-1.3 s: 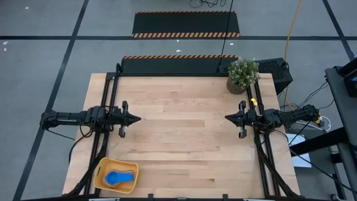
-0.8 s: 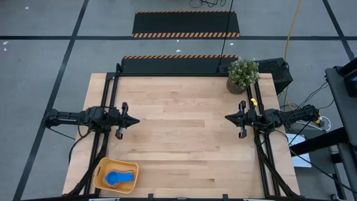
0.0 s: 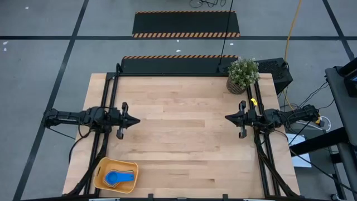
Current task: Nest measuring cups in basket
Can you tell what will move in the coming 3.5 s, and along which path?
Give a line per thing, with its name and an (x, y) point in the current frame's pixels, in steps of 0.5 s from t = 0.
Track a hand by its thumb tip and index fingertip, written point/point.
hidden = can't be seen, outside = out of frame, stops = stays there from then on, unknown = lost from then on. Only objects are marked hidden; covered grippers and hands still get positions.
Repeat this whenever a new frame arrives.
passerby's hand: outside outside outside outside outside (263, 6)/(266, 9) (202, 9)/(204, 12) (144, 17)/(148, 19)

